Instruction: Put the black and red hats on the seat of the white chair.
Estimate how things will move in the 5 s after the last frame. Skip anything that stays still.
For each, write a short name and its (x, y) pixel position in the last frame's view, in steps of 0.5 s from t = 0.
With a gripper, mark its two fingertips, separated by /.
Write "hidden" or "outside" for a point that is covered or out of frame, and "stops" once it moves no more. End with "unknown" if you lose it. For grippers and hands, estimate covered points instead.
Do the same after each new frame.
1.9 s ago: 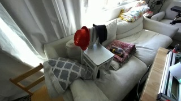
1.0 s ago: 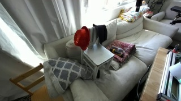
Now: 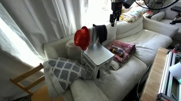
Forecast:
black hat: (101, 33) (101, 33) (101, 33) (101, 33) (101, 33) (101, 33) (101, 33) (101, 30) (104, 27) (105, 33) (107, 38)
gripper: (117, 21)/(113, 26) (117, 22)/(112, 27) (108, 25)/(102, 29) (103, 26)/(96, 30) (101, 25)/(96, 29) (99, 29)/(96, 30) (98, 29)/(98, 29) (102, 24)/(102, 24) (112, 18)/(112, 18) (122, 18)/(122, 18) (117, 30)/(116, 30)

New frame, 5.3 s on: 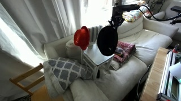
black hat: (107, 41) (101, 46) (95, 51) (96, 51) (97, 51) (98, 51) (100, 50) (101, 50) stops
gripper: (116, 31)/(115, 31) (111, 35)/(110, 35) (103, 41)/(103, 41) (102, 44)/(102, 44) (104, 45)/(104, 45) (109, 46)/(109, 46) (111, 47)/(111, 47) (113, 45)/(110, 45) (110, 36)/(103, 35) (106, 32)/(100, 31) (97, 30)/(92, 30)

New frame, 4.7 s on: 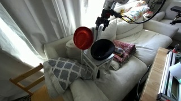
red sequined hat: (83, 38) (83, 38) (83, 38) (83, 38) (82, 37) (78, 35) (82, 29) (94, 26) (104, 26) (105, 26) (109, 28)
gripper: (103, 31)/(97, 30) (93, 29)/(88, 30) (90, 28)/(86, 29) (89, 29)/(86, 30) (87, 29)/(86, 30) (83, 27)/(83, 27) (88, 18)/(88, 18) (99, 15)/(99, 15) (109, 14)/(109, 14) (109, 15)/(109, 15) (111, 16)/(111, 16)

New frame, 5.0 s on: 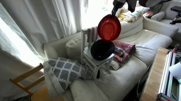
red sequined hat: (109, 28) (107, 32) (109, 30) (109, 31) (107, 35) (106, 38) (105, 42) (107, 46) stops
gripper: (111, 16)/(111, 16) (109, 21)/(109, 21) (111, 17)/(111, 17) (109, 20)/(109, 20) (107, 26)/(107, 27) (105, 29)/(105, 30) (104, 29)/(103, 36) (102, 31)/(101, 40) (101, 30)/(99, 39) (100, 32)/(97, 39) (104, 18)/(103, 23)

